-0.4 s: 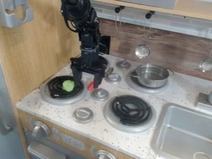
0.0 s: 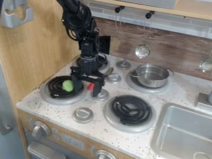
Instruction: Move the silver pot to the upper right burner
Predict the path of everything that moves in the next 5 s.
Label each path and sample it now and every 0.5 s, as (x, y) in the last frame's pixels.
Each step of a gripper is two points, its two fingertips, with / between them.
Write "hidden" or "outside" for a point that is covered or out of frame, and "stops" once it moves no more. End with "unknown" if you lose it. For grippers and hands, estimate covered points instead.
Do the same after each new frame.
silver pot: (152, 76) (152, 76) (152, 76) (152, 76) (152, 76) (152, 77) (146, 80) (137, 88) (130, 96) (124, 103) (121, 107)
black robot gripper: (77, 92)/(95, 97) (99, 86)/(116, 94) (122, 80)/(137, 91) (145, 75)/(158, 88) (152, 77)/(163, 89) (157, 83)/(163, 90) (155, 87)/(158, 91) (146, 96)/(149, 99) (139, 98)/(146, 105) (132, 99)/(144, 109) (128, 99)/(142, 111)

